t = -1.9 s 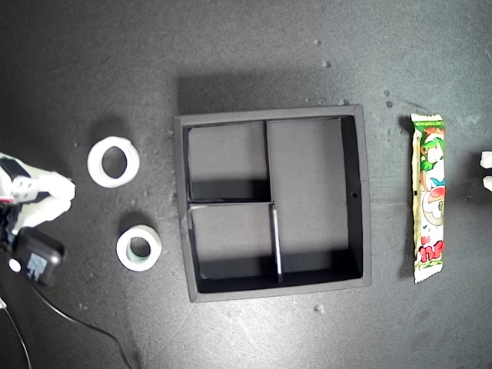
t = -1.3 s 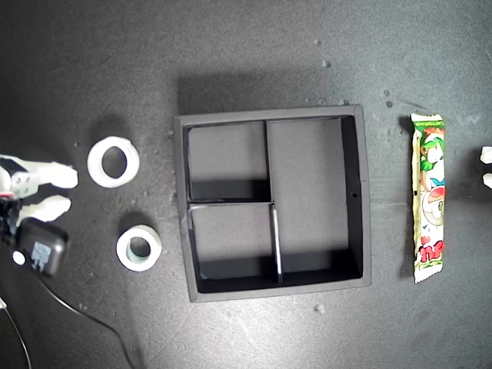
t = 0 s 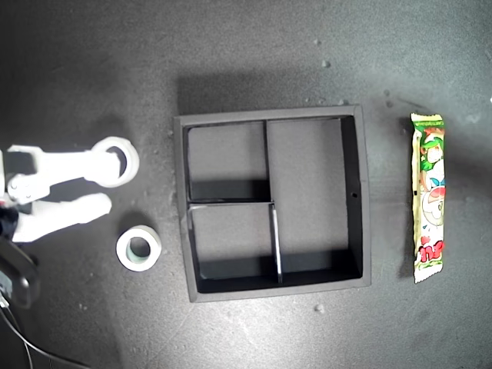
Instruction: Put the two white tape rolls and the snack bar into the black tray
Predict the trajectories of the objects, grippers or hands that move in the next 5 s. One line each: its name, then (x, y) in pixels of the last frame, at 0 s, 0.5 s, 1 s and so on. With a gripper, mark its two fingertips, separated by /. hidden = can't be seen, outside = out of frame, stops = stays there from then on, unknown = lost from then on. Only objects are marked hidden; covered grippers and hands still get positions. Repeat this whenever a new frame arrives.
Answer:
thin white tape roll: (113, 161) (113, 161) (112, 161) (111, 161) (129, 161) (177, 161) (225, 161) (231, 160) (222, 162) stops
snack bar in colorful wrapper: (428, 198) (428, 198) (428, 198) (428, 198) (422, 207) (405, 230) (389, 253) (317, 242) (307, 210) stops
left gripper: (118, 167)/(109, 203) (108, 175)/(90, 208) (111, 168)/(93, 201) (115, 162)/(98, 191) (136, 164)/(123, 188) (184, 164)/(172, 185) (233, 164)/(221, 182) (241, 162)/(226, 184) (248, 145)/(225, 181) (153, 230)/(121, 260) (140, 262)/(111, 290)
right gripper: outside (403, 150)/(435, 160) (394, 203)/(434, 208) (395, 209)/(439, 213) (396, 213)/(436, 218) (379, 242)/(417, 244) (361, 270)/(398, 269) (293, 258)/(331, 257) (282, 255)/(338, 255) outside outside

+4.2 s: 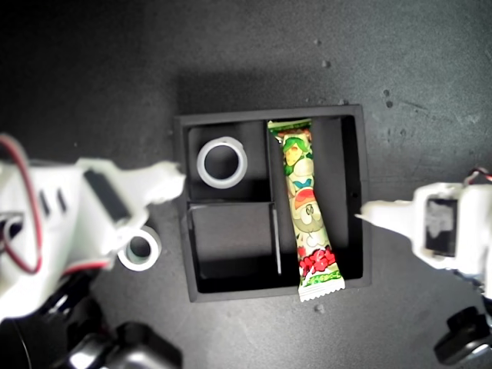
wide white tape roll: (139, 248) (139, 248) (139, 248) (139, 248) (138, 246) (131, 248) (149, 254) (208, 254) (230, 252) (221, 241) (220, 239)
left gripper: (184, 181)/(146, 215) (132, 263)/(104, 291) (145, 262)/(116, 289) (146, 256)/(118, 285) (145, 250)/(121, 278) (138, 250)/(122, 272) (155, 255)/(143, 274) (215, 254)/(202, 274) (264, 248)/(242, 276) (137, 203)/(122, 227) (85, 176)/(80, 194)
right gripper: (356, 215)/(411, 223) outside outside outside outside (483, 150)/(483, 163) stops

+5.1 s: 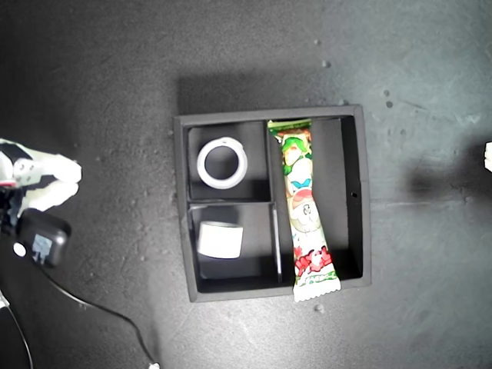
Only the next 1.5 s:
left gripper: (80, 172)/(77, 188) (75, 168)/(73, 184) stops

